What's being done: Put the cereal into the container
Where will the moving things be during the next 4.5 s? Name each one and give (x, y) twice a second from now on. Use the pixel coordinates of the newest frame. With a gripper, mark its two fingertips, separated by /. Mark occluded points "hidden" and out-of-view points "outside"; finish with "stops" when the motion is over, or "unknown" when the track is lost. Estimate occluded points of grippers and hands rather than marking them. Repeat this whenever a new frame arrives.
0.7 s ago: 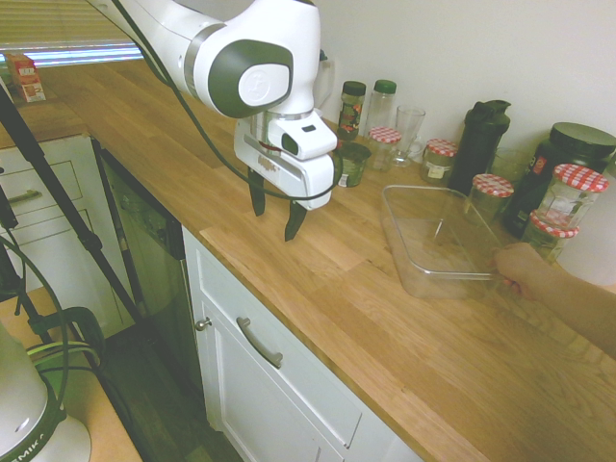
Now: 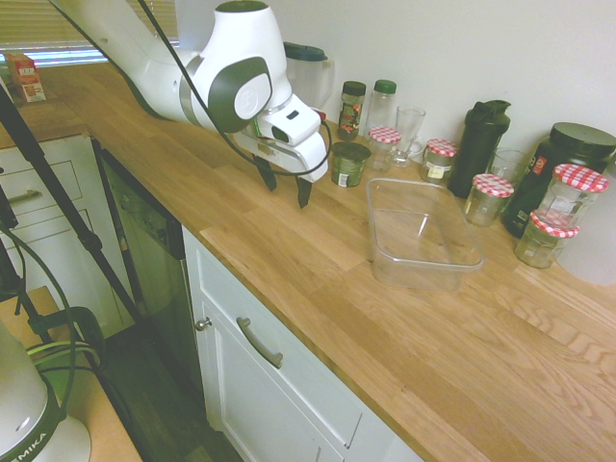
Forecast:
small green can: (350, 165) (350, 165) (350, 165) (350, 164) (349, 159) (356, 141) (401, 145) (425, 200) (425, 228) (420, 237)
gripper: (304, 202)/(275, 186) (337, 183)/(310, 170) (351, 180)/(326, 166) (358, 179)/(334, 166) (354, 175)/(334, 164) (362, 147)/(342, 137) (418, 154)/(395, 141) (442, 215)/(419, 197) (433, 253)/(412, 233) (424, 254)/(407, 231)

